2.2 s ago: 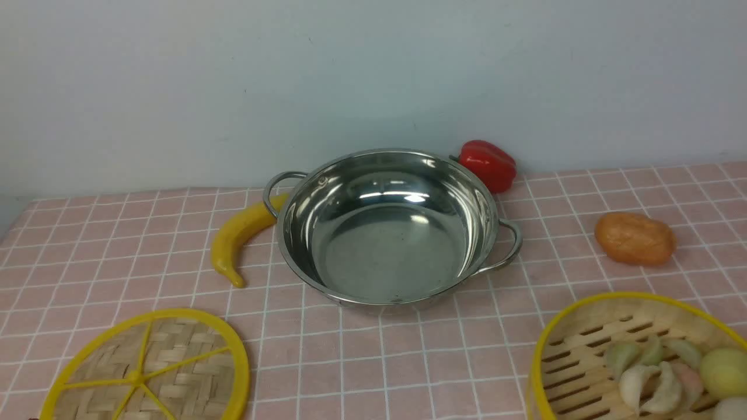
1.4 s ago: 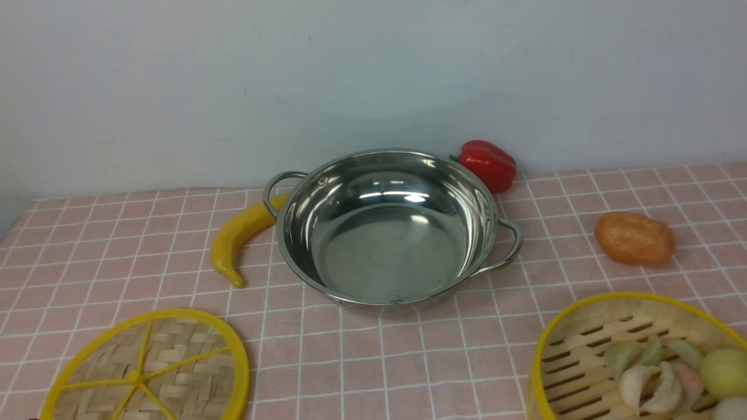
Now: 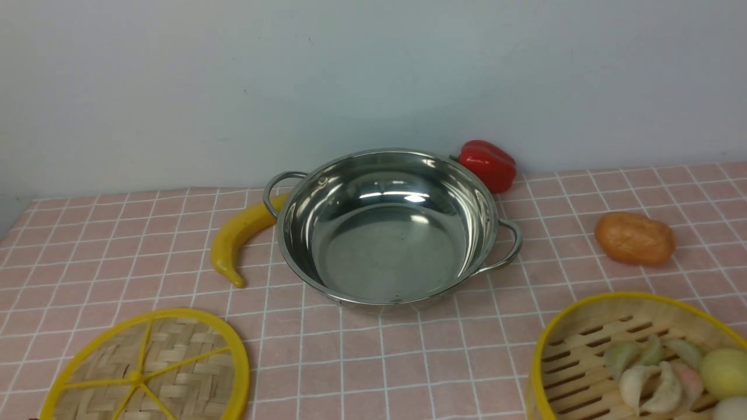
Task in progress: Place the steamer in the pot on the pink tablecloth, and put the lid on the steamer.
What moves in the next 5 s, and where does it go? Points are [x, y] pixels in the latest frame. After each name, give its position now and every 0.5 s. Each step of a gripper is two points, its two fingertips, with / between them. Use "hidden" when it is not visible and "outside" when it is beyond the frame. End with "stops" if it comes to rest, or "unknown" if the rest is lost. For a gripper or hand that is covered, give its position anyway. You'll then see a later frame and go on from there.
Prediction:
yellow-rimmed bamboo steamer with food: [651, 390] [651, 390] [651, 390] [651, 390] [650, 389] [608, 345] [539, 273] [470, 200] [398, 194] [389, 221] [389, 229]
robot's right gripper: outside outside outside outside/[586, 413] outside outside [590, 347]/[598, 338] [470, 271]/[473, 259] [394, 256]/[394, 246] [399, 288]/[399, 279] [393, 292]/[393, 266]

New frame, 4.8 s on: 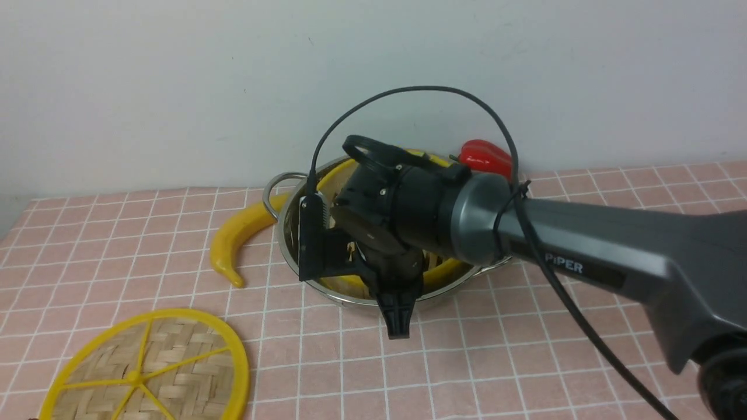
robot's left gripper: outside outside outside outside outside outside outside outside outside outside outside/[5, 381]
robot's right gripper: [397, 290]/[397, 278] [396, 283]/[397, 247] [370, 191]/[372, 189] [369, 125]/[370, 125] [608, 267]/[611, 264] outside outside outside outside stops

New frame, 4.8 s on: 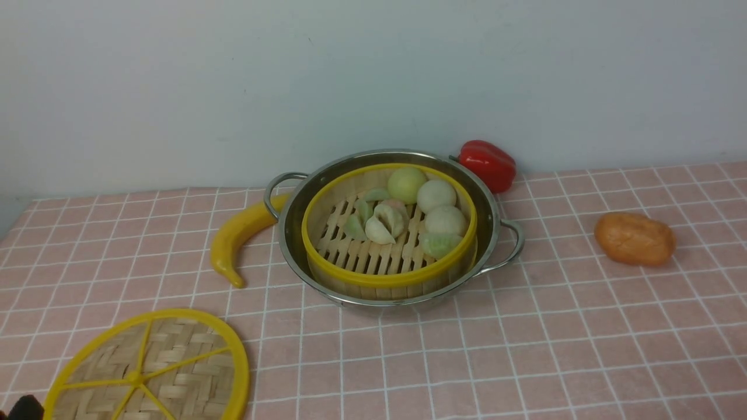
yellow-rimmed woven bamboo lid: [142, 386] [142, 386] [142, 386] [142, 386] [142, 386] [142, 386] [143, 353] [189, 208] [366, 158] [373, 180] [380, 197]
robot's left gripper: [2, 414]/[38, 409] outside outside [5, 378]/[41, 375] [99, 369]/[126, 368] [118, 377]/[142, 377] [126, 384]/[138, 384] [146, 144]/[158, 148] [355, 151]/[360, 161] [356, 174]/[360, 185] [366, 180]/[370, 190]

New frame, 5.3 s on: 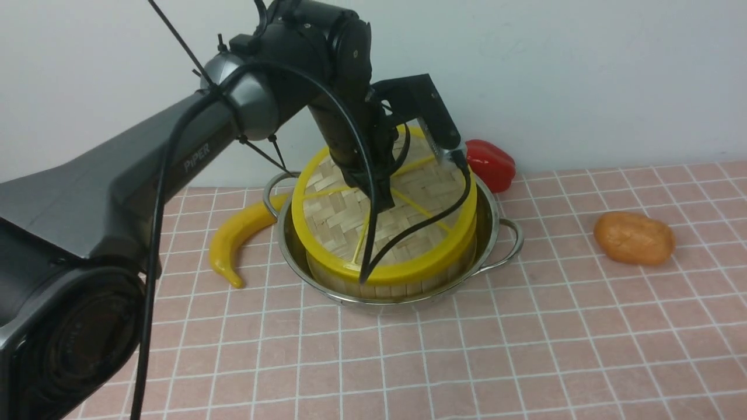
yellow-rimmed woven bamboo lid: [384, 204] [385, 198] [384, 185] [380, 176] [381, 181] [382, 193] [382, 198] [381, 201] [387, 208] [389, 200] [389, 210]
robot's left gripper: [373, 177]/[377, 187] [375, 171]/[378, 181] [372, 162]/[376, 172] [364, 151]/[369, 161] [368, 169]/[373, 178] [369, 174]/[373, 184] [376, 169]/[380, 178] [370, 177]/[375, 187] [377, 180]/[381, 189] [381, 170]/[385, 180] [381, 179]/[385, 188]

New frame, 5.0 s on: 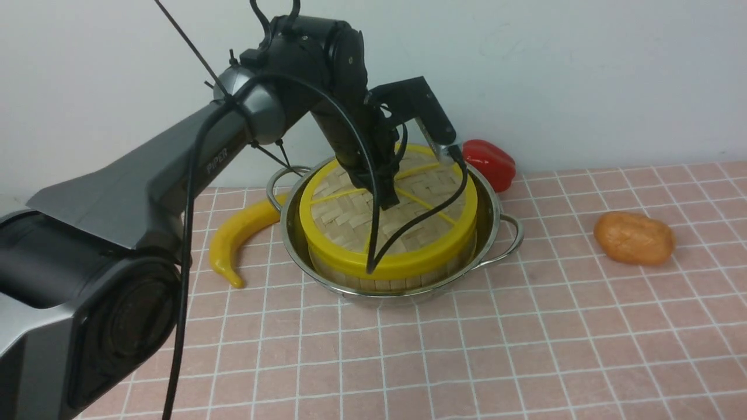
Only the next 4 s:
robot's left gripper: [381, 180]/[386, 189] [374, 172]/[386, 196] outside outside [136, 104]/[138, 105] [44, 393]/[49, 394] outside stops

